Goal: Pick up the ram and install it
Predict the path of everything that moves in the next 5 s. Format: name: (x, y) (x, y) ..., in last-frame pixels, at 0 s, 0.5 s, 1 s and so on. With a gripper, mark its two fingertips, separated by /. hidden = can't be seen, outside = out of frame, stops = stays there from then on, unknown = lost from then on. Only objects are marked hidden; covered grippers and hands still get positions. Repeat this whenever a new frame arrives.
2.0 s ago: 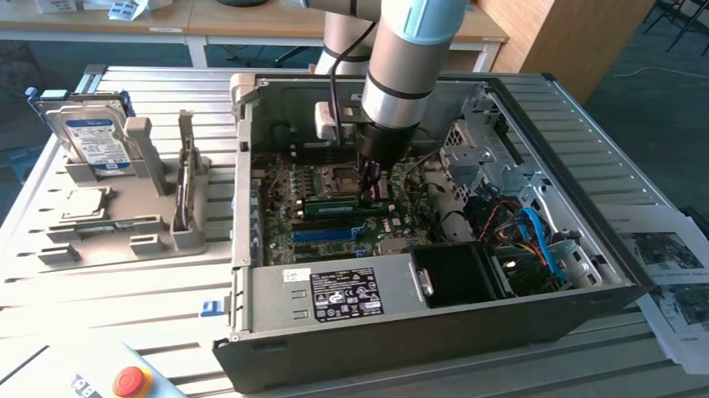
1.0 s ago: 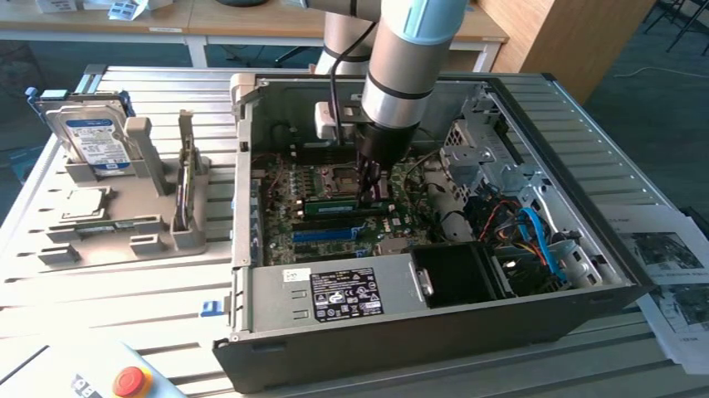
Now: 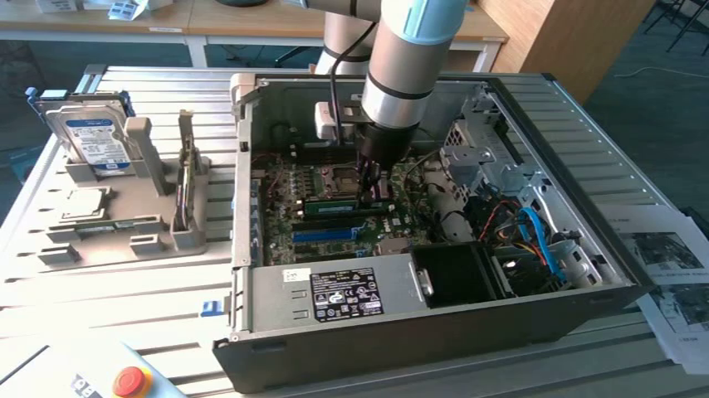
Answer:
gripper: (362, 201)/(363, 206) (362, 201)/(363, 206) (362, 201)/(363, 206) (362, 199)/(364, 208) (362, 199)/(364, 208) (362, 197)/(364, 205) (363, 193)/(365, 202) (364, 188)/(366, 197) (365, 183)/(367, 191) (366, 179)/(368, 187) (367, 176)/(369, 184)

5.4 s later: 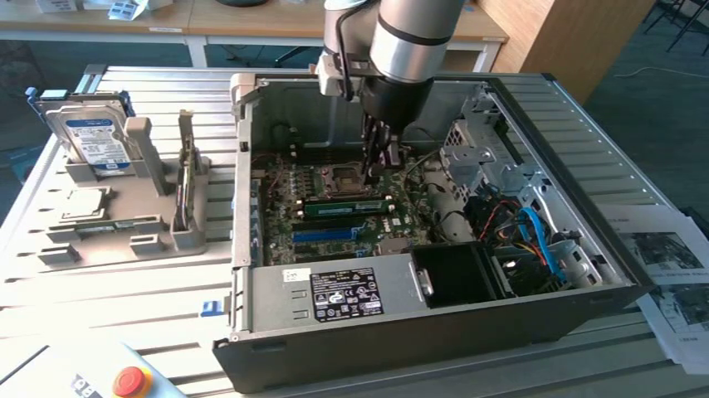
gripper: (368, 173)/(370, 181) (369, 168)/(371, 176) (370, 163)/(372, 172) (370, 161)/(372, 169) (370, 161)/(372, 169) (370, 161)/(372, 169) (371, 164)/(372, 165) (371, 165)/(371, 165) (375, 165)/(375, 165) (383, 164)/(383, 164) (391, 164)/(391, 164)

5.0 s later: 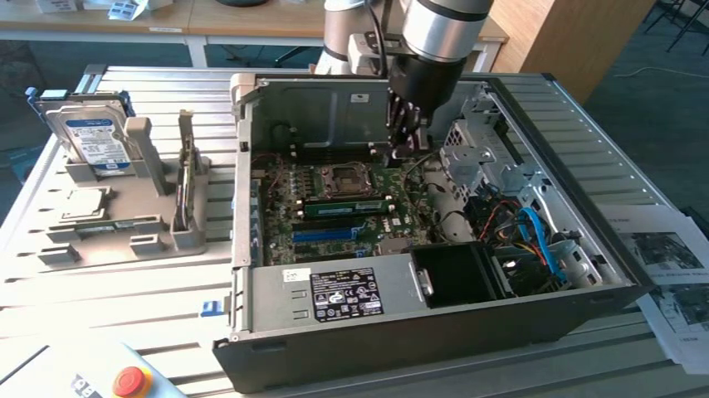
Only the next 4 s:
gripper: (391, 164)/(391, 164) (398, 163)/(398, 164) (398, 163)/(398, 164) (398, 165)/(398, 165) (397, 167)/(397, 168) (396, 170)/(397, 170) (396, 173)/(396, 173) (395, 176)/(395, 177) (394, 179)/(394, 180)

